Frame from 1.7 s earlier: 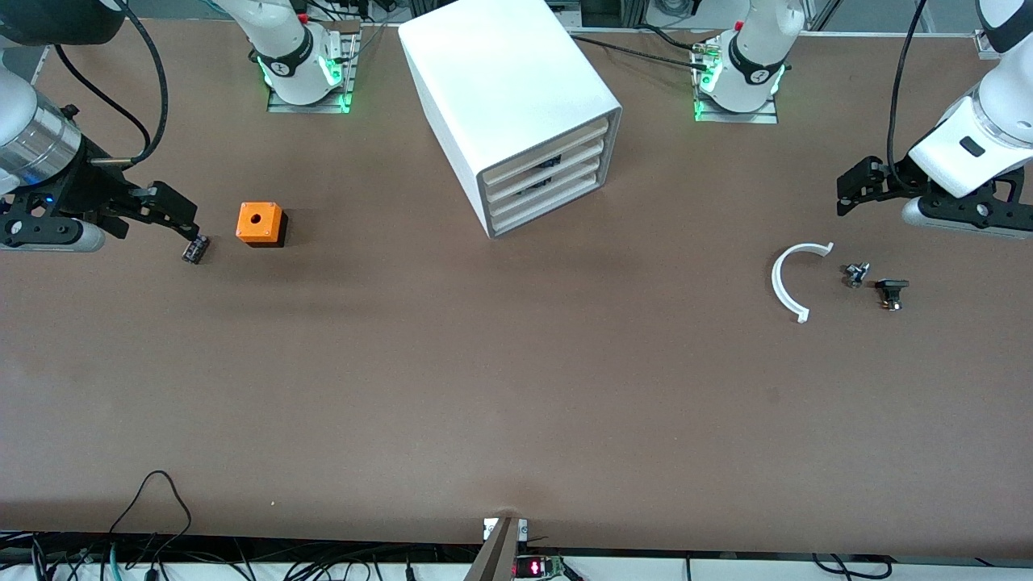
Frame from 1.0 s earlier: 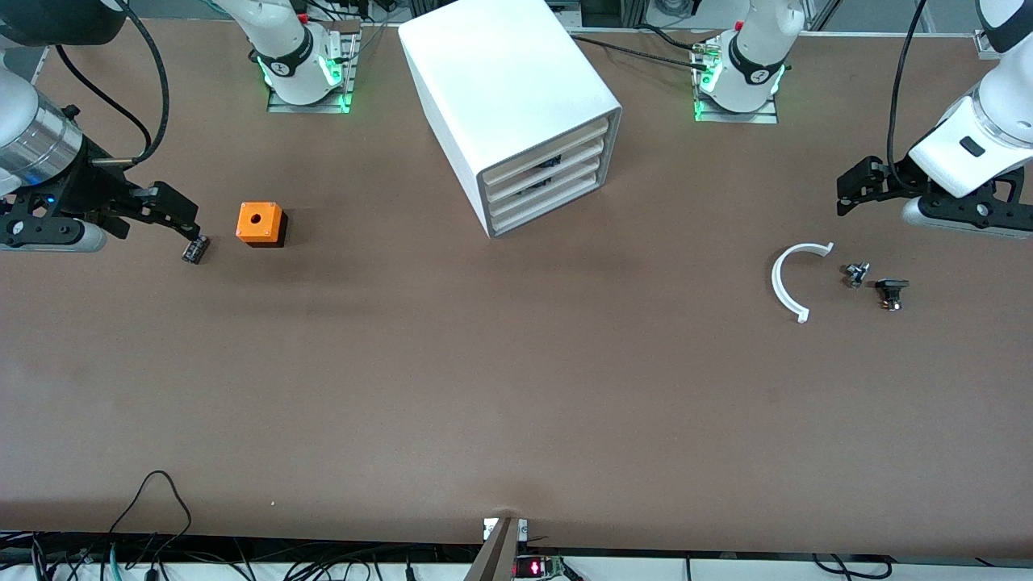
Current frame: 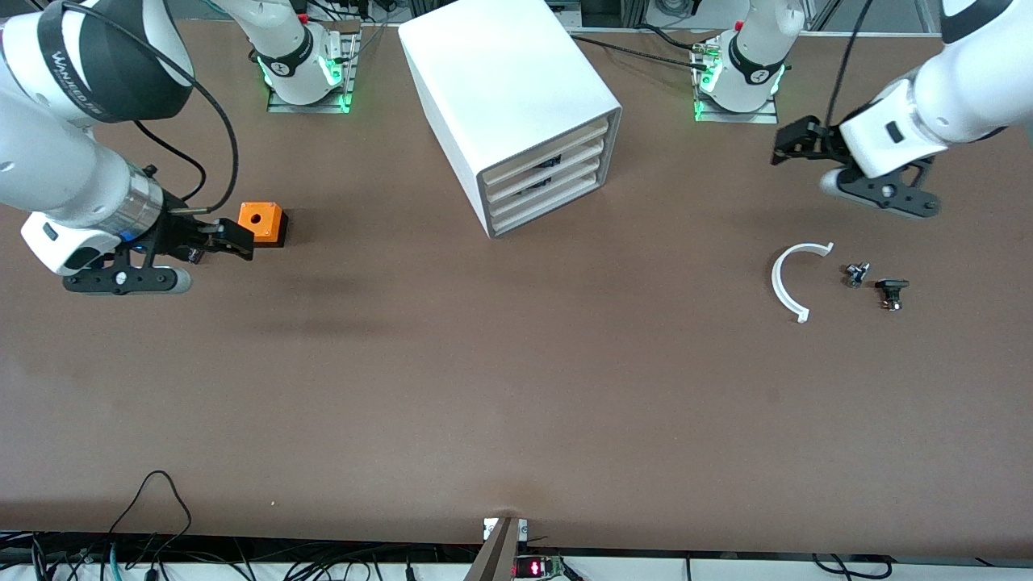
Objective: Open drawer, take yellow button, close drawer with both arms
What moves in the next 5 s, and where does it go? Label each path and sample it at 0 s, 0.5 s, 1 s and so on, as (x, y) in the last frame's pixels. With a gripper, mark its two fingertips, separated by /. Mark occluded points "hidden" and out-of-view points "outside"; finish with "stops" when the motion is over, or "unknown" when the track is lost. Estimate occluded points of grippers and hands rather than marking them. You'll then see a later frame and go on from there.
white drawer: (525, 113) (525, 113) (525, 113) (525, 113) (525, 113) (525, 113) (538, 135) (553, 163) (567, 183) (573, 192) (573, 192)
yellow button with black body: hidden hidden hidden hidden hidden hidden hidden (554, 195) (565, 213) (571, 223) (571, 223)
robot's left gripper: (777, 161)/(833, 178) (686, 156)/(717, 185) (622, 162)/(634, 190) (589, 144)/(596, 168) (576, 134)/(582, 156) (569, 134)/(571, 141) (575, 142)/(576, 147) (603, 193)/(604, 198) (620, 220)/(621, 225) (624, 223)/(628, 240) (662, 222)/(677, 254)
robot's right gripper: (188, 255)/(247, 255) (230, 249)/(285, 257) (282, 246)/(333, 264) (323, 240)/(368, 266) (368, 244)/(408, 277) (359, 237)/(398, 273) (360, 232)/(397, 271) (400, 232)/(431, 275) (487, 205)/(513, 250) (540, 194)/(564, 236) (561, 201)/(584, 241)

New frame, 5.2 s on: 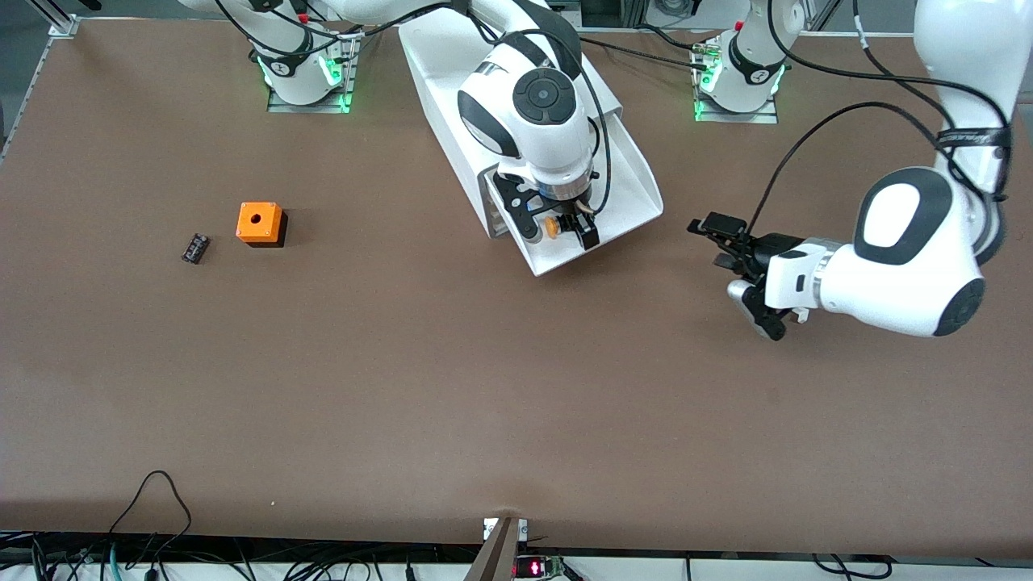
white drawer: (573, 192) (573, 192) (573, 192) (573, 192) (573, 192) (573, 192) (562, 174) (543, 143) (531, 123) (526, 115) (525, 113)
yellow button with black body: (571, 223) (569, 227) (515, 263) (476, 269) (387, 282) (297, 340) (277, 361) stops
robot's left gripper: (691, 226)/(715, 257) (736, 240)/(780, 272) (766, 257)/(819, 290) (730, 279)/(788, 289) (632, 300)/(683, 291) (595, 290)/(640, 274) (565, 251)/(610, 239) (549, 221)/(595, 211) (534, 196)/(578, 186) (528, 183)/(572, 173) (525, 178)/(569, 167)
robot's right gripper: (564, 205)/(585, 242) (569, 216)/(579, 234) (522, 252)/(530, 273) (496, 248)/(510, 267) (379, 263)/(402, 275) (284, 332)/(307, 335) (270, 357)/(290, 358) (270, 350)/(289, 350) (265, 349)/(288, 351) (247, 355)/(289, 357) (186, 318)/(239, 318)

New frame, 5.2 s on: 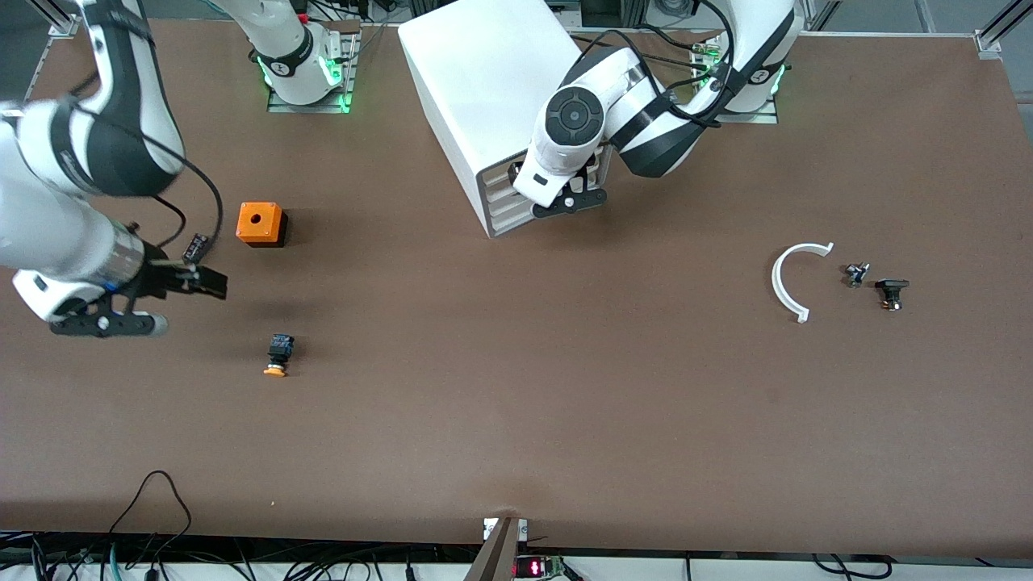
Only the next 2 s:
robot's left gripper: (525, 178)/(569, 168) (559, 206)/(607, 200) (647, 237)/(702, 241) (785, 233)/(849, 248) (862, 197)/(928, 208)
robot's right gripper: (165, 293)/(220, 294) (102, 227)/(166, 228) (79, 221)/(148, 221) stops

